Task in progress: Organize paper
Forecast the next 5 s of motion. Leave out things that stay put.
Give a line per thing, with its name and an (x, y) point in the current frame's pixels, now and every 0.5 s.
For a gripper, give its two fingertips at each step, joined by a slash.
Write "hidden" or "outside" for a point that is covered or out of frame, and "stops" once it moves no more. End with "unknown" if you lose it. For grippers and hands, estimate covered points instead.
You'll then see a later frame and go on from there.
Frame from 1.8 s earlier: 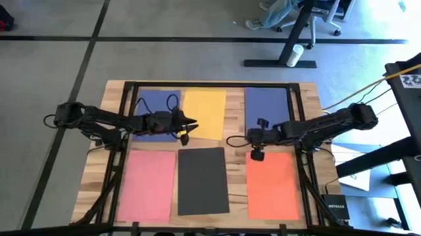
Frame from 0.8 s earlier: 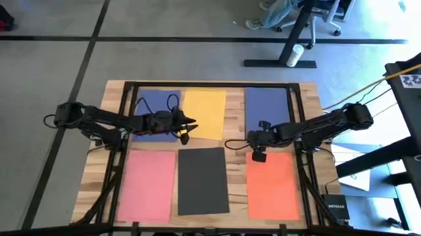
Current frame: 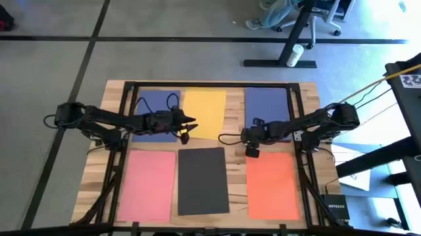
blue paper sheet: (268, 114) (267, 114) (267, 114) (267, 114) (267, 111) (266, 113) (265, 112) (265, 112) (260, 115) (251, 120) (245, 122)
left gripper: (196, 119)/(198, 125) (196, 120)/(198, 125) (196, 120)/(198, 125) (195, 120)/(197, 125) (195, 121)/(197, 125) (197, 123)/(199, 128) (197, 123)/(200, 128) (198, 123)/(200, 127) (200, 124)/(202, 129) (209, 127)/(210, 132) (222, 130)/(223, 138)
right gripper: (249, 131)/(249, 141) (250, 131)/(249, 140) (250, 131)/(249, 139) (250, 132)/(249, 138) (250, 130)/(249, 133) (247, 132)/(247, 135) (247, 132)/(247, 135) (246, 132)/(246, 134) (241, 133)/(241, 136) (235, 135)/(235, 138) (230, 136)/(230, 138)

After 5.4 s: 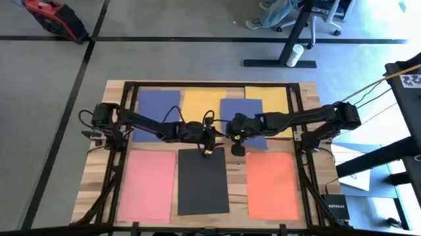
blue paper sheet: (243, 123) (241, 125) (240, 125) (234, 124) (221, 121) (200, 115) (185, 112) (176, 114) (171, 117) stops
left gripper: (226, 136)/(225, 143) (227, 134)/(227, 140) (228, 135)/(228, 138) (219, 134)/(219, 136) (202, 128)/(201, 130) (180, 117)/(180, 119) (164, 112)/(163, 114) (154, 119)/(154, 120) (150, 124)/(149, 125) (151, 127)/(150, 129) (154, 132)/(152, 134)
right gripper: (229, 136)/(229, 139) (228, 136)/(228, 139) (227, 135)/(227, 140) (231, 130)/(231, 138) (234, 126)/(235, 135) (235, 125)/(236, 135) (235, 125)/(236, 135) (235, 125)/(236, 135) (235, 125)/(236, 135) (231, 126)/(232, 135) (226, 126)/(226, 136)

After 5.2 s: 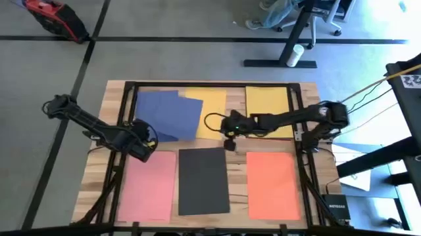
left gripper: (155, 134)/(153, 136) (155, 134)/(154, 136) (159, 136)/(157, 139) (162, 132)/(158, 141) (172, 120)/(170, 131) (186, 110)/(186, 121) (186, 110)/(186, 120) (188, 111)/(189, 120) (187, 113)/(188, 121) stops

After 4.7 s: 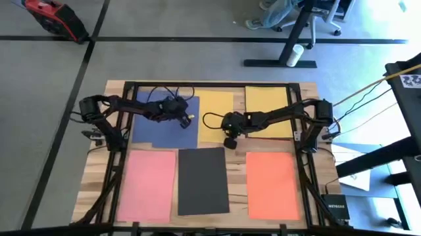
blue paper sheet: (176, 122) (172, 120) (168, 119) (165, 118) (162, 117) (159, 117) (158, 116) (156, 116) stops
left gripper: (185, 109)/(186, 117) (185, 115)/(185, 122) (185, 120)/(185, 128) (184, 124)/(183, 131) (182, 127)/(181, 134) (180, 130)/(179, 137) (181, 126)/(180, 133) (182, 121)/(182, 129) (183, 117)/(183, 125) stops

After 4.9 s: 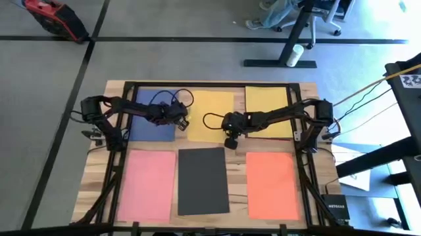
left gripper: (179, 117)/(180, 124) (182, 113)/(182, 120) (179, 107)/(181, 114) (179, 105)/(180, 113) (183, 105)/(184, 112) (187, 105)/(188, 111) stops
right gripper: (226, 127)/(226, 134) (226, 127)/(226, 134) (226, 127)/(226, 134) (227, 127)/(227, 135) (234, 128)/(234, 136) (242, 129)/(242, 137) (248, 130)/(248, 138) (248, 130)/(248, 136) (249, 132)/(249, 134) (245, 136)/(245, 138) (245, 135)/(245, 138)

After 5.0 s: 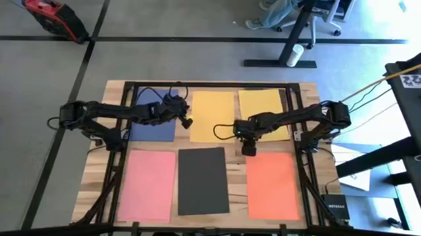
yellow paper sheet: (262, 115) (264, 113) (255, 116) (242, 122) (237, 124) (237, 124) (237, 124) (237, 124) (237, 124) (230, 122) (229, 121)
left gripper: (189, 106)/(190, 112) (189, 106)/(190, 112) (189, 106)/(190, 112) (189, 106)/(190, 112) (189, 106)/(190, 112) (188, 107)/(189, 113) (188, 107)/(189, 113) (188, 111)/(189, 117) (191, 117)/(192, 122) stops
right gripper: (245, 135)/(245, 138) (246, 133)/(246, 135) (238, 133)/(238, 135) (226, 134)/(226, 137) (216, 129)/(216, 134) (222, 119)/(222, 127) (225, 112)/(224, 119) (229, 108)/(228, 116) (235, 109)/(234, 117) (230, 108)/(229, 115) (232, 106)/(231, 113)

